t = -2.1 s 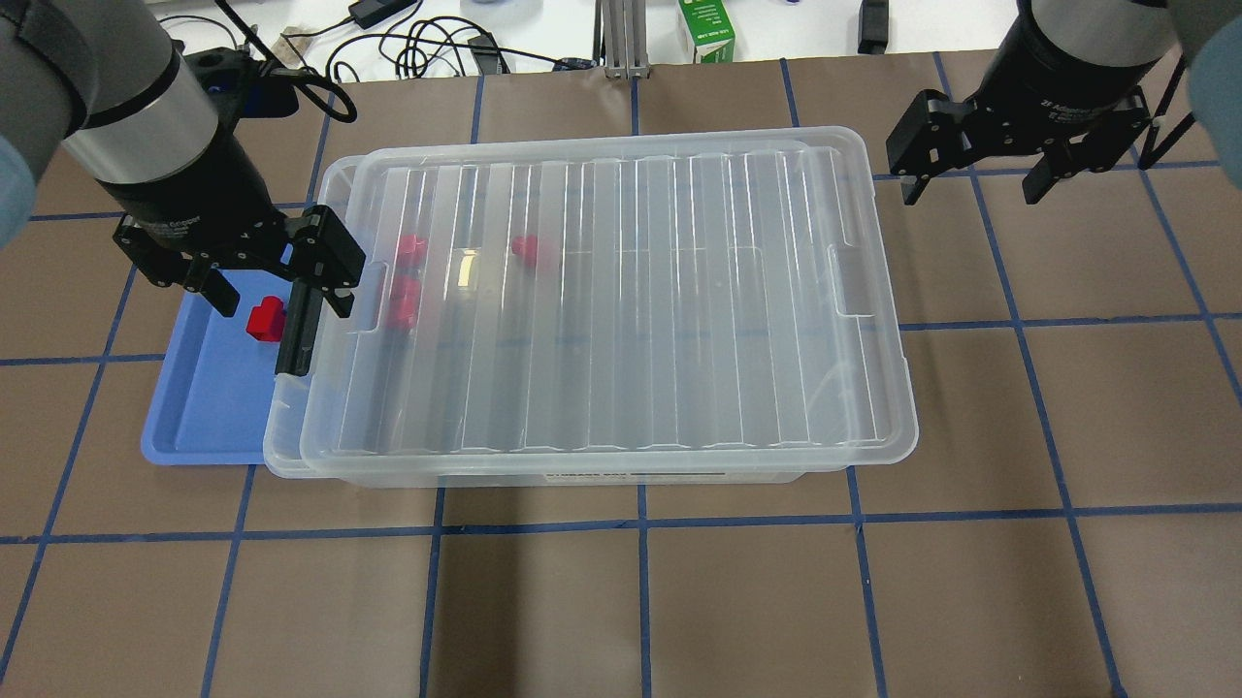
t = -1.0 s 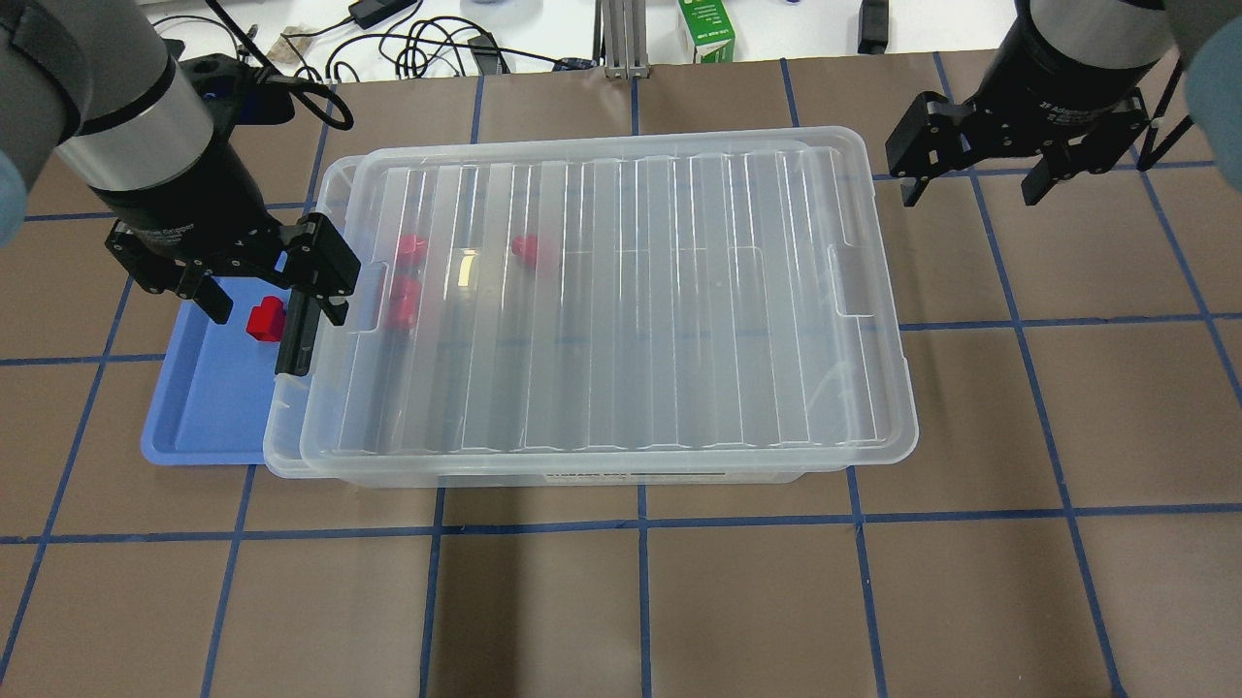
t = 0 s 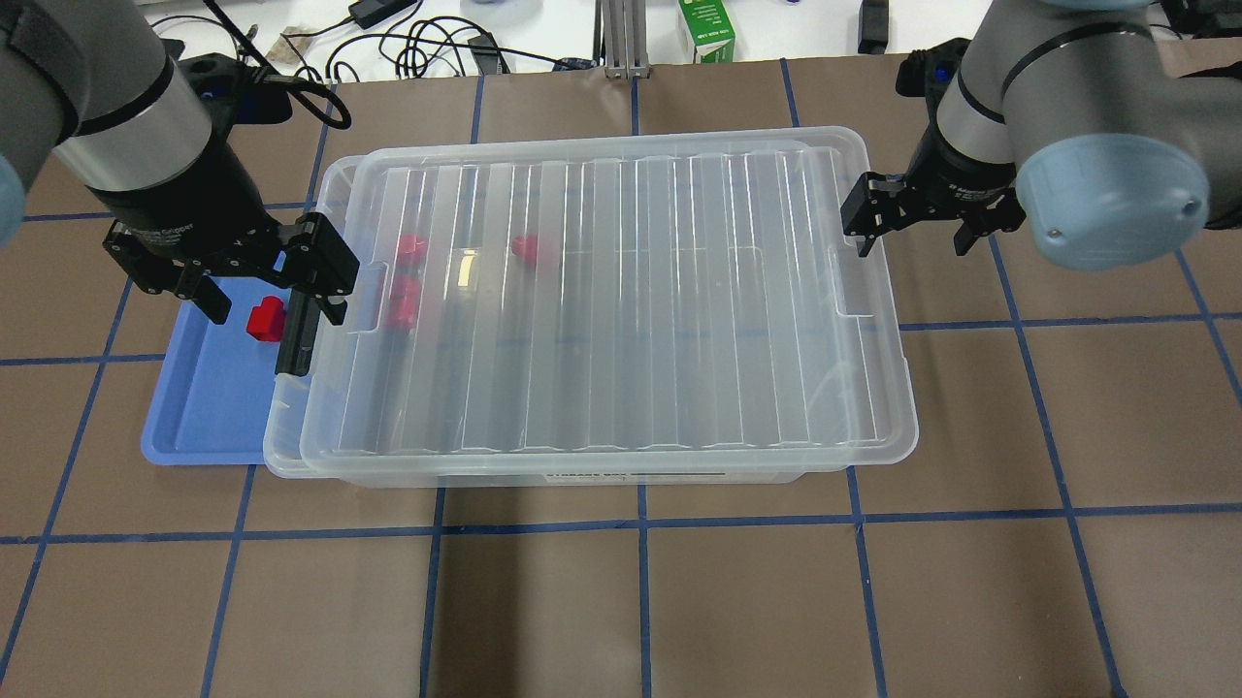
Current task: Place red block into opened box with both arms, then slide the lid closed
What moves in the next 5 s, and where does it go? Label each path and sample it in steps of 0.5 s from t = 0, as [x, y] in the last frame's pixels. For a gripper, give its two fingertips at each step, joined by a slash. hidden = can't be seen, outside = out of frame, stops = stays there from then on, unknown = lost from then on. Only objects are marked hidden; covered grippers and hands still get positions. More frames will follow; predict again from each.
clear plastic lid: [607, 301] [607, 301] [607, 301] [610, 300] [628, 298] [686, 295] [739, 293] [782, 294] [805, 295] [812, 295] [819, 295]
robot's left gripper: [231, 315]/[337, 315] [228, 314]/[335, 316] [211, 315]/[319, 319] [217, 313]/[324, 317] [229, 302]/[333, 303] [212, 269]/[313, 267] [187, 239]/[278, 236] [181, 241]/[259, 235] [166, 248]/[241, 247] [193, 274]/[260, 275] [205, 307]/[268, 306]
robot's right gripper: [866, 247]/[955, 247] [858, 267]/[942, 264] [855, 271]/[938, 267] [857, 271]/[939, 265] [882, 268]/[963, 258] [939, 266]/[1019, 252] [991, 267]/[1071, 248] [1031, 267]/[1110, 244] [1067, 269]/[1145, 246] [1075, 260]/[1156, 236] [1104, 203]/[1200, 181]

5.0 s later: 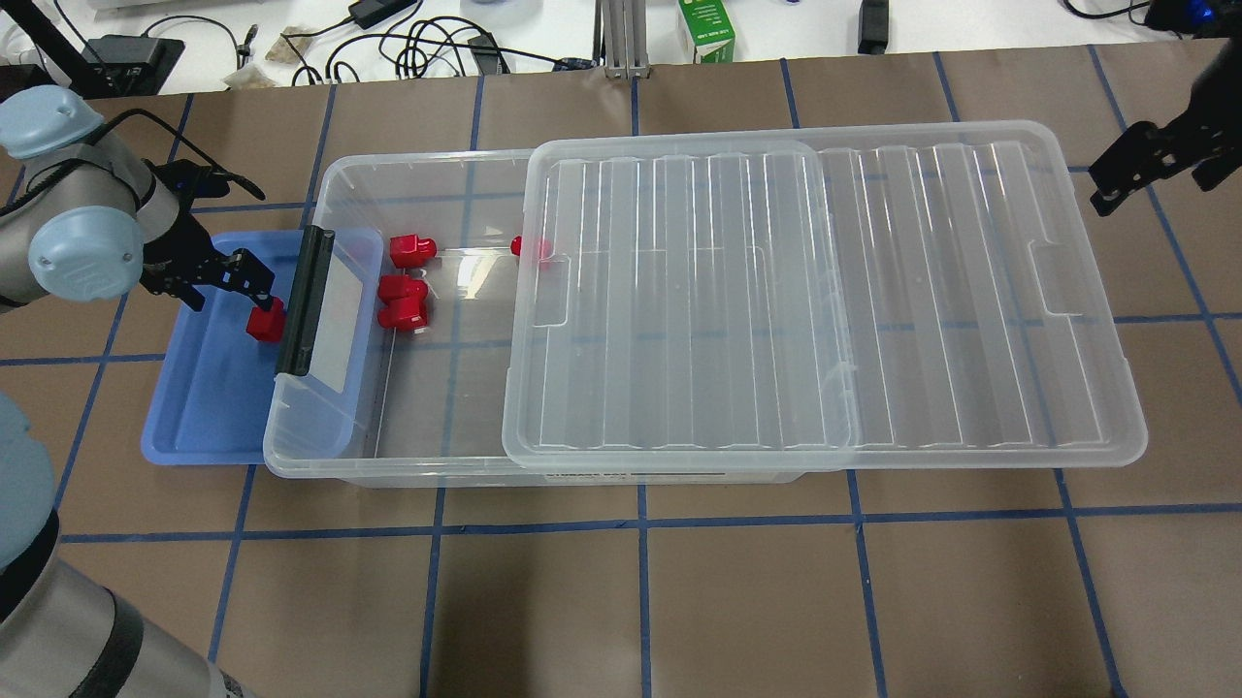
red block: [266, 320] [266, 320] [266, 320] [251, 318] [207, 270] [156, 207] [231, 201] [349, 220] [407, 290] [428, 320] [439, 332]
robot's left gripper: [205, 307]/[268, 306] [218, 314]/[278, 313] [228, 324]/[284, 323] [244, 327]/[269, 327] [208, 284]/[233, 284] [135, 209]/[165, 209] [219, 179]/[251, 178] [347, 232]/[377, 230] [406, 297]/[433, 296] [423, 327]/[449, 326] [434, 339]/[458, 338]
robot's right gripper: [1103, 204]/[1199, 182] [1133, 165]/outside [1035, 159]/[1153, 152] [899, 161]/[1010, 159] [889, 158]/[1001, 156] stops

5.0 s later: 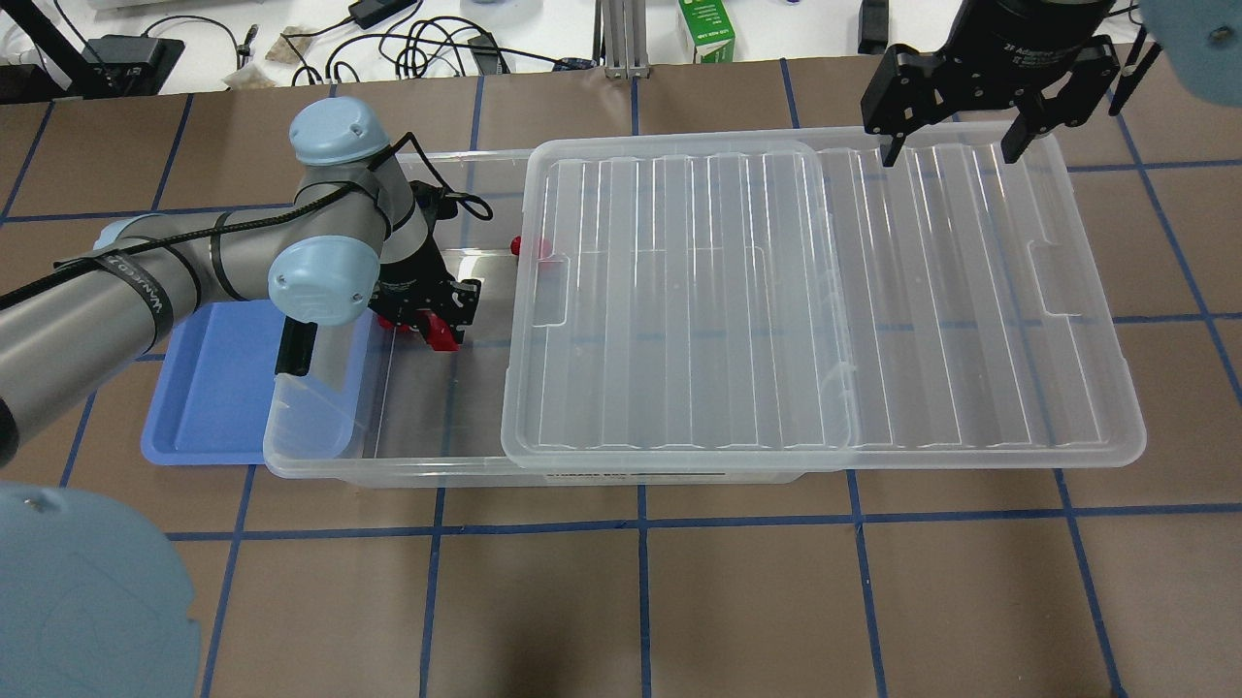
clear plastic lid: [819, 295] [819, 295] [819, 295] [818, 295] [816, 295] [814, 295] [804, 294] [784, 293] [732, 295] [666, 297] [630, 299]
robot's left gripper: [434, 339]/[458, 338] [437, 345]/[463, 345] [404, 314]/[471, 313] [346, 243]/[427, 241] [286, 254]/[383, 252] [266, 270]/[368, 268] [264, 294]/[366, 293] [256, 308]/[360, 306] [265, 308]/[367, 306] [258, 313]/[361, 311] [257, 314]/[360, 312]
robot's right gripper: [891, 156]/[1002, 154] [940, 153]/[1052, 148] [1106, 144]/[1223, 131] [1198, 167]/outside [1149, 232]/outside [1120, 281]/[1211, 279] [1109, 301]/[1199, 299] [1073, 294]/[1162, 292] [1018, 285]/[1106, 284] [949, 271]/[1037, 273] [903, 262]/[990, 263]

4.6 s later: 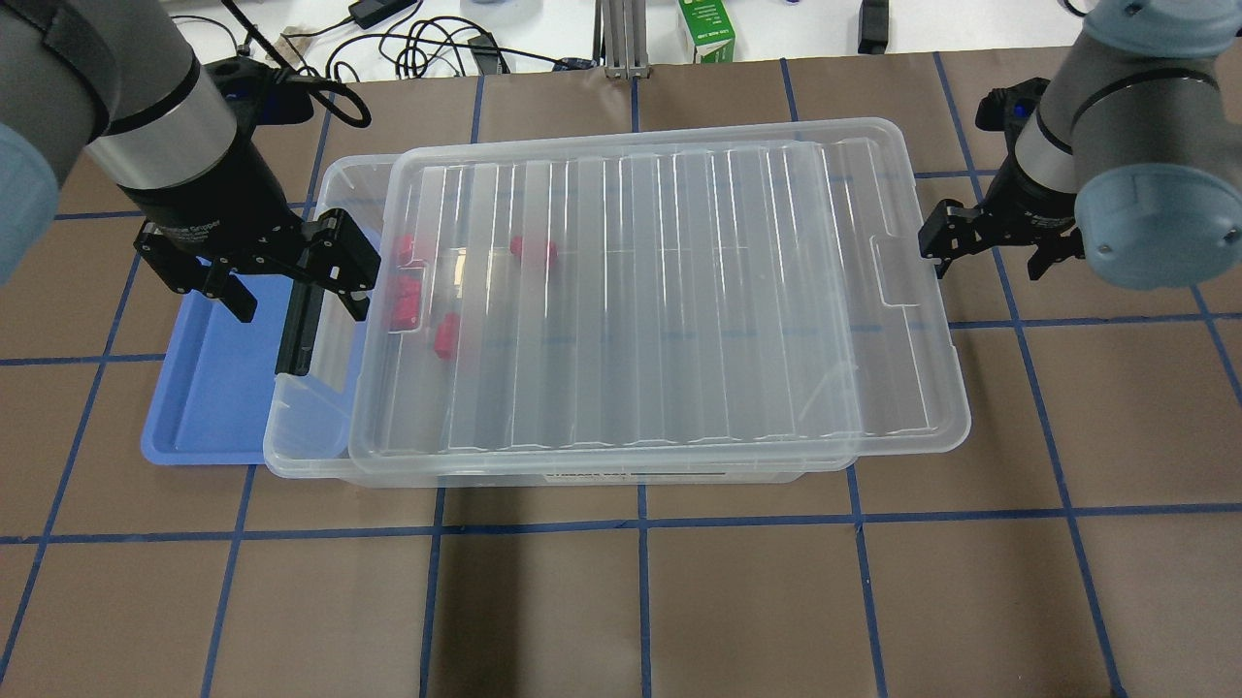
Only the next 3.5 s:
clear plastic lid: [656, 297] [626, 299] [595, 301] [580, 302] stops
robot's right gripper: [940, 269]/[1028, 272] [898, 262]/[985, 262] [881, 265]/[967, 263] [872, 262]/[958, 257] [901, 217]/[996, 210] [928, 200]/[1041, 191] [881, 209]/[996, 206] [871, 204]/[984, 203]

